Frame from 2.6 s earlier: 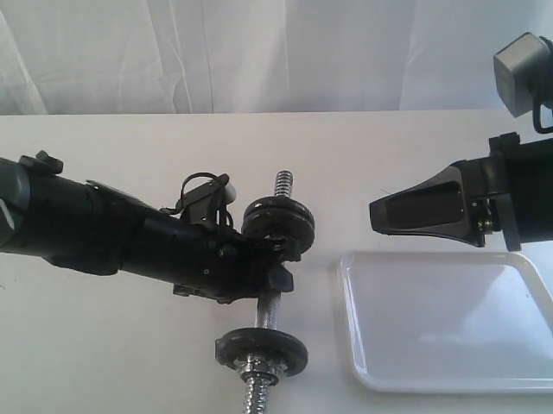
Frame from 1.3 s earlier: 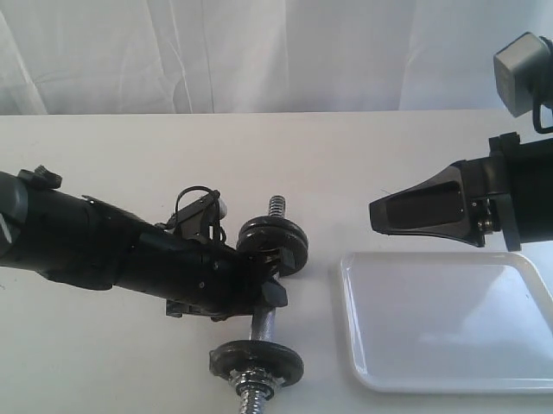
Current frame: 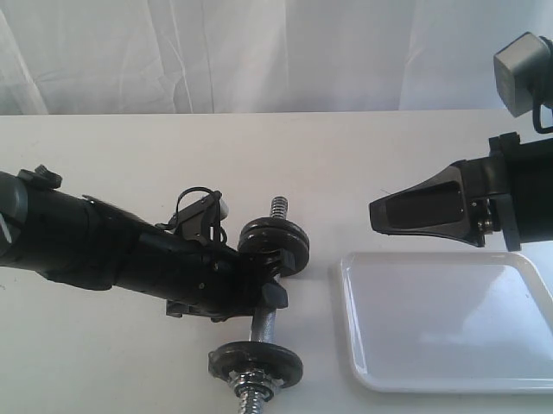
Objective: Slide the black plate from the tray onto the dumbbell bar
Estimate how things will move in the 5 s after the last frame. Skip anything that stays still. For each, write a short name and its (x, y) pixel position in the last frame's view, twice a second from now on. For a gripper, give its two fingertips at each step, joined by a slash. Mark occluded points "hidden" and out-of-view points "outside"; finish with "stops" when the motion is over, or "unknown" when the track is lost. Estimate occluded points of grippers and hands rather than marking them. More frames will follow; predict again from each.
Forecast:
dumbbell with black plates: (264, 310) (268, 309) (362, 304) (356, 304) (351, 304) (334, 303) (318, 302) (306, 302) (300, 302) (289, 301) (273, 300)
white tray: (449, 322) (449, 322) (480, 322) (483, 322) stops
robot's left gripper: (265, 307)/(289, 295) (265, 305)/(290, 292) (282, 280)/(310, 264) (281, 280)/(309, 265) (284, 284)/(306, 273) (289, 313)/(307, 305) (289, 313)/(307, 305) (289, 313)/(307, 304) (282, 246)/(297, 239) (190, 242)/(193, 242) (69, 237)/(73, 238)
robot's right gripper: (366, 218)/(366, 218) (366, 218)/(366, 218) (365, 216)/(365, 216) (412, 242)/(412, 242) (413, 244)/(413, 244) (413, 245)/(413, 245) (413, 245)/(413, 245) (413, 245)/(413, 245) (413, 245)/(413, 245) (414, 222)/(414, 222) (484, 171)/(484, 171)

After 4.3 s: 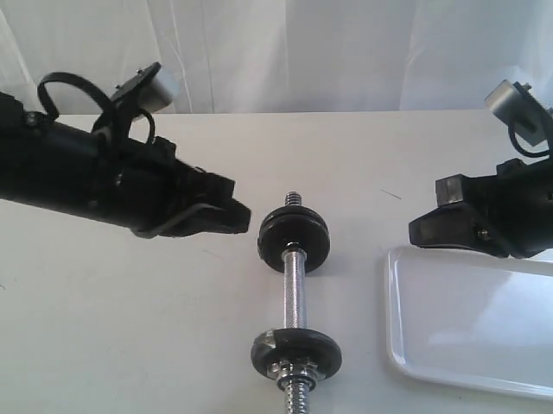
dumbbell with black plates: (295, 301) (280, 301) (263, 300) (256, 299) stops
robot's left gripper: (242, 223)/(245, 222) (145, 212)/(149, 212) (45, 326)/(49, 327) outside (3, 343)/(6, 343) outside outside outside outside outside outside
robot's right gripper: (409, 237)/(409, 237) (458, 167)/(458, 167) (492, 192)/(492, 192) (512, 192)/(512, 192) (509, 209)/(509, 209) stops

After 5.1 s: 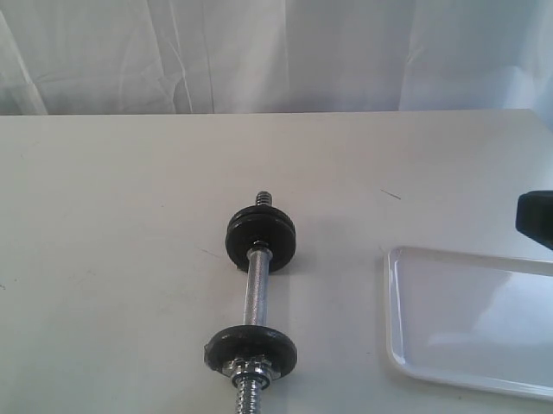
robot's right gripper: (510, 211)/(510, 211) (506, 214)/(506, 214) (484, 283)/(484, 283) outside outside outside outside outside stops

